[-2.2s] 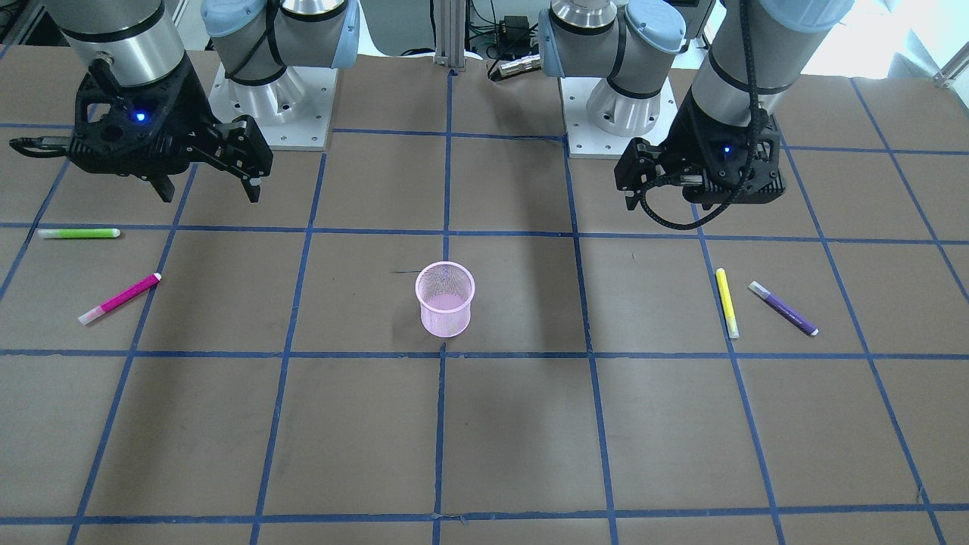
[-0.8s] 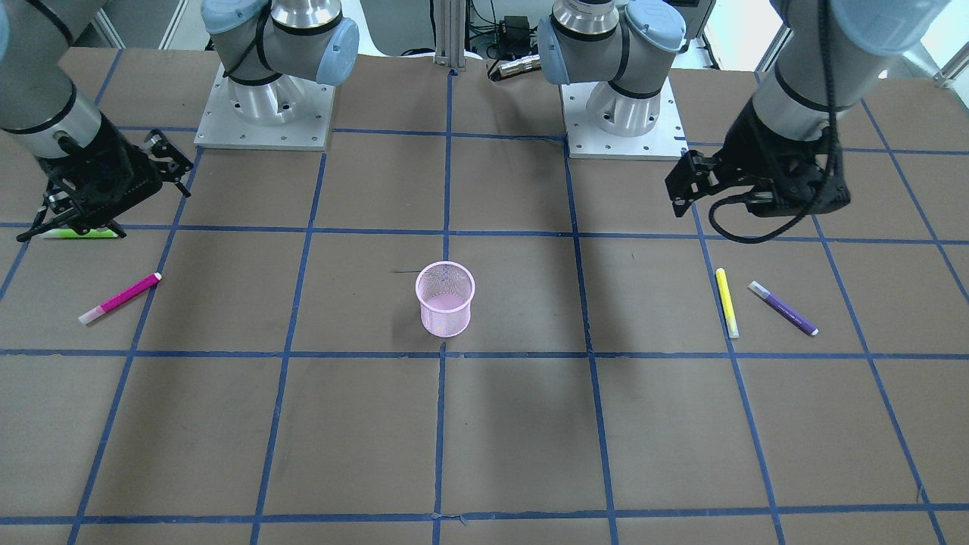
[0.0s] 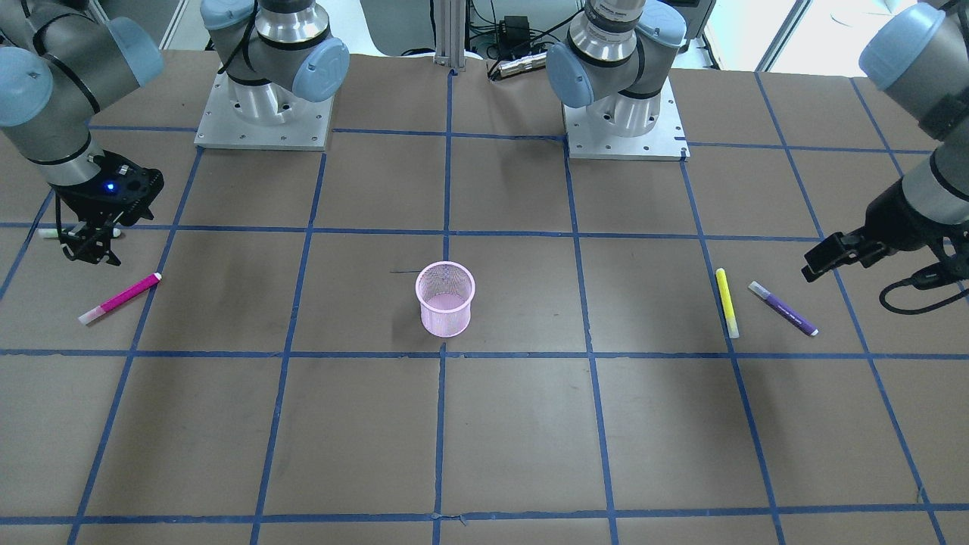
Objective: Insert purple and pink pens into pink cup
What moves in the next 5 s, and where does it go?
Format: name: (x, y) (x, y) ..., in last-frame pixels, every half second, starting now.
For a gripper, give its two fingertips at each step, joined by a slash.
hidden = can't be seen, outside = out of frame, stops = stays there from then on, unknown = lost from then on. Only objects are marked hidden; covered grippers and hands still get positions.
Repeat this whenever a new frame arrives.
pink pen: (120, 298) (120, 298) (120, 298) (120, 298) (120, 298) (120, 298) (117, 295) (110, 286) (136, 289) (207, 309) (294, 305)
purple pen: (783, 309) (783, 309) (783, 309) (783, 309) (783, 309) (784, 307) (794, 305) (819, 310) (822, 316) (798, 321) (785, 325)
robot's left gripper: (857, 261)/(804, 273) (864, 299)/(821, 316) (847, 309)/(810, 331) (831, 313)/(798, 333) (819, 316)/(792, 334) (808, 322)/(797, 329) (808, 324)/(802, 328) (844, 336)/(836, 340) (842, 342)/(833, 347) (818, 347)/(809, 352) (810, 349)/(801, 354)
robot's right gripper: (144, 219)/(112, 260) (146, 242)/(129, 280) (149, 248)/(135, 286) (153, 252)/(140, 289) (155, 257)/(143, 292) (156, 261)/(146, 291) (156, 266)/(149, 289) (150, 272)/(147, 280) (145, 280)/(141, 289) (212, 316)/(205, 325) (372, 306)/(362, 314)

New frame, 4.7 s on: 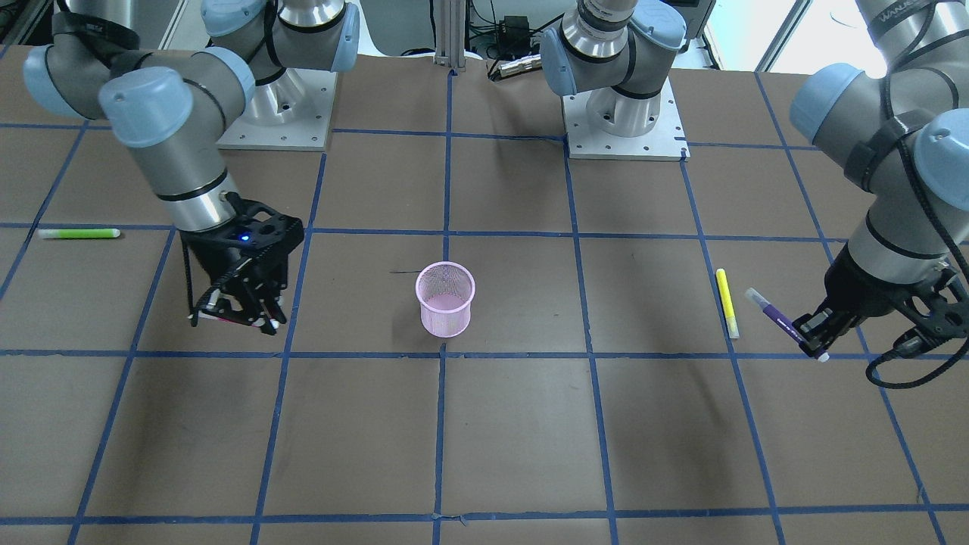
pink pen: (239, 318) (340, 294) (401, 276) (455, 260) (447, 283) (448, 287) stops
purple pen: (787, 324) (783, 325) (781, 327) (778, 329) (770, 331) (752, 334) (694, 331) (630, 328) (567, 319) (505, 305) (476, 304)
robot's left gripper: (814, 348)/(805, 353) (808, 350)/(799, 355) (806, 351)/(797, 356) (801, 352)/(792, 357) (795, 353)/(786, 358) (776, 358)/(768, 363) (746, 360)/(736, 365) (674, 352)/(664, 357) (582, 336)/(571, 341) (514, 318)/(503, 322) (479, 318)/(468, 321)
robot's right gripper: (278, 322)/(270, 330) (436, 285)/(425, 293) (485, 265)/(474, 273) (467, 275)/(456, 281) (462, 295)/(451, 301) (463, 296)/(452, 302) (468, 296)/(447, 307) (471, 300)/(409, 328) (378, 309)/(307, 331) (281, 230)/(205, 243) (256, 197)/(175, 205)

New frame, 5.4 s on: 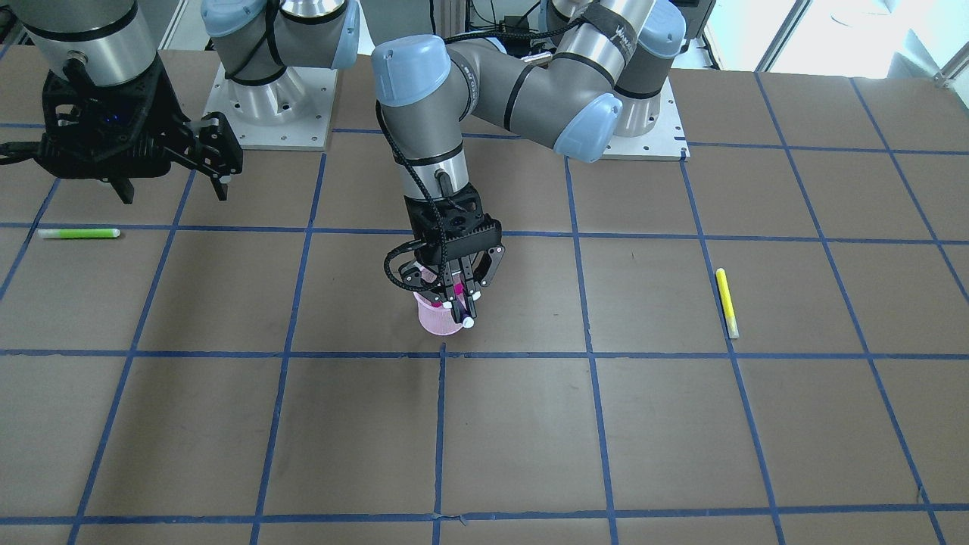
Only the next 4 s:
robot's left gripper: (469, 316)/(458, 320) (461, 311)/(451, 315) (466, 310)/(456, 314) (469, 302)/(440, 314) (476, 288)/(413, 301) (550, 288)/(482, 293) (668, 272)/(603, 279) (723, 215)/(654, 215) (715, 202)/(647, 202)
robot's right gripper: (220, 195)/(134, 197) (233, 196)/(149, 200) (250, 200)/(169, 204) stops

